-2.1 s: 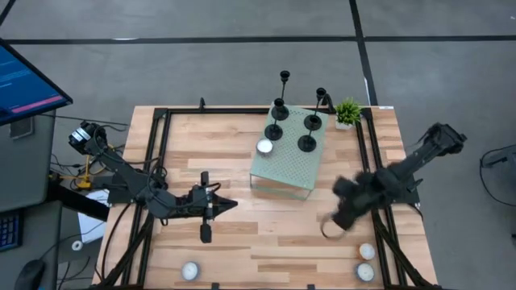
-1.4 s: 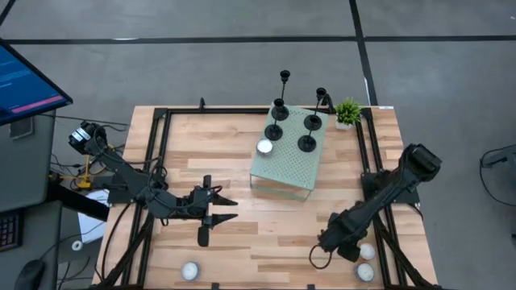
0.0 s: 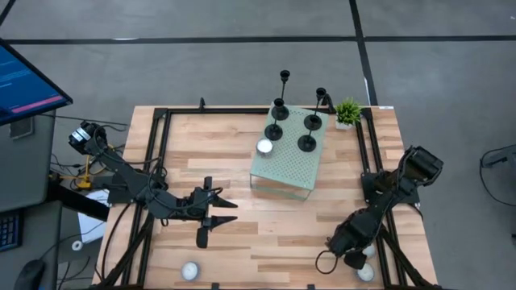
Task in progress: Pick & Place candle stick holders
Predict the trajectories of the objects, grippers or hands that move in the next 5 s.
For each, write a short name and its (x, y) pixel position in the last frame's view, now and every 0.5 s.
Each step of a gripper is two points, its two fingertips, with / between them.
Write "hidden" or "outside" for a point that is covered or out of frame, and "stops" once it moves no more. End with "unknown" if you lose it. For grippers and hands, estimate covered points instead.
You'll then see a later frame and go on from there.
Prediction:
tealight candle in orange holder: (368, 251) (373, 255) (373, 251) hidden hidden hidden hidden hidden hidden hidden (304, 165)
right gripper: (350, 237)/(360, 255) (354, 238)/(364, 257) (363, 241)/(367, 259) (359, 239)/(364, 257) (356, 238)/(361, 254) (351, 233)/(357, 248) (341, 212)/(346, 227) (328, 188)/(331, 203) (317, 162)/(316, 177) (311, 159)/(308, 175) (307, 158)/(303, 173)

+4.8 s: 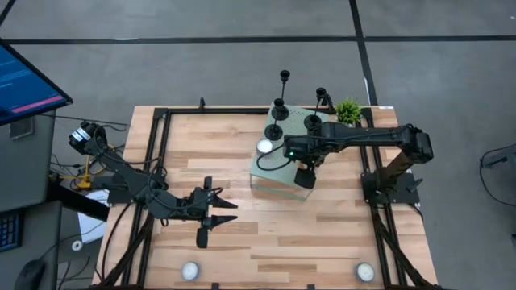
left gripper: (238, 206)/(238, 217) (238, 206)/(238, 217) (238, 206)/(238, 217) (238, 206)/(238, 217) (238, 206)/(238, 217) (242, 195)/(242, 204) (253, 167)/(253, 171) (252, 155)/(252, 157) (250, 154)/(250, 155) (254, 148)/(254, 150) (258, 144)/(258, 146)
right gripper: (307, 158)/(303, 173) (306, 157)/(302, 172) (305, 155)/(301, 171) (305, 155)/(300, 171) (306, 152)/(301, 173) (315, 152)/(308, 173) (334, 157)/(325, 171) (317, 182)/(314, 186) (308, 176)/(307, 178) (308, 173)/(308, 175) (308, 170)/(307, 172)

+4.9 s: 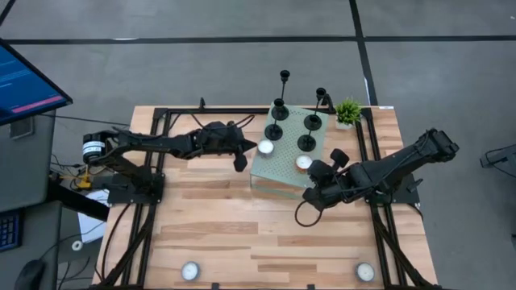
left gripper: (257, 143)/(257, 146) (259, 144)/(259, 146) (260, 144)/(260, 147) (252, 146)/(252, 148) (239, 166)/(232, 178) (226, 185)/(212, 208) (222, 187)/(209, 213) (221, 184)/(211, 211) stops
right gripper: (309, 171)/(308, 173) (305, 165)/(304, 168) (310, 165)/(310, 168) (329, 175)/(329, 180) (345, 208)/(341, 221) (360, 242)/(354, 261) (365, 254)/(357, 274) (368, 259)/(359, 280) (367, 263)/(360, 280) (366, 263)/(360, 278) (356, 244)/(352, 260)

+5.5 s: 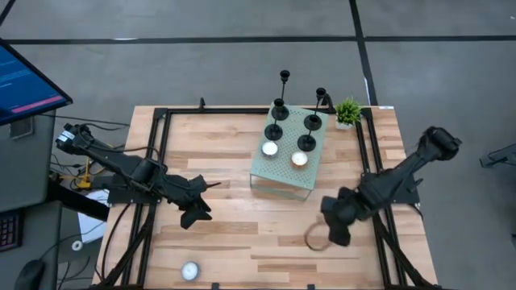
tealight candle in blue-grey holder: hidden hidden (275, 178) (270, 169) (268, 167) (267, 166) (267, 166) (268, 168) hidden (266, 165) (266, 165)
left gripper: (221, 183)/(212, 210) (221, 183)/(212, 210) (221, 183)/(212, 210) (221, 183)/(212, 210) (221, 183)/(212, 210) (221, 183)/(212, 210) (221, 183)/(212, 210) (221, 183)/(212, 210) (221, 183)/(212, 210) (217, 197)/(203, 224) (191, 237)/(169, 256)
right gripper: (338, 213)/(338, 229) (303, 190)/(302, 206) (277, 170)/(274, 186) (272, 162)/(268, 177) (270, 160)/(266, 175) (269, 158)/(264, 174) (270, 157)/(265, 174) (274, 157)/(269, 178) (277, 160)/(273, 182) (290, 164)/(287, 189) (317, 191)/(313, 216)

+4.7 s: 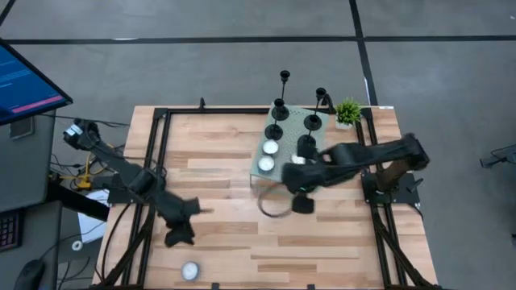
left gripper: (213, 210)/(194, 236) (188, 245)/(166, 263) (189, 255)/(167, 271) (193, 257)/(172, 274) (195, 251)/(177, 271) (198, 253)/(181, 272) (198, 259)/(179, 276) (198, 260)/(180, 277) (198, 261)/(181, 277) stops
right gripper: (300, 167)/(297, 193) (318, 198)/(313, 221) (319, 208)/(313, 228) (325, 213)/(317, 234) stops

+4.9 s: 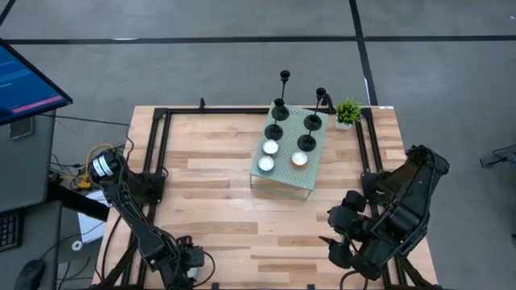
tealight candle in blue-grey holder: (190, 271) (190, 271) (188, 271) (185, 271) (179, 270) (179, 270) (179, 270) hidden hidden hidden (257, 251)
left gripper: (198, 264)/(181, 279) (195, 265)/(180, 280) (192, 267)/(180, 278) (189, 268)/(181, 276) (187, 262)/(179, 272) (164, 258)/(148, 276) (170, 261)/(155, 280) (187, 263)/(170, 278) (190, 264)/(179, 275) (220, 250)/(210, 263) (249, 234)/(242, 250)
right gripper: (327, 212)/(318, 237) (327, 211)/(318, 236) (326, 213)/(318, 237) (325, 214)/(317, 238) (326, 216)/(319, 239) (327, 217)/(321, 242) (328, 219)/(321, 244) (333, 225)/(327, 250) (337, 226)/(330, 251) stops

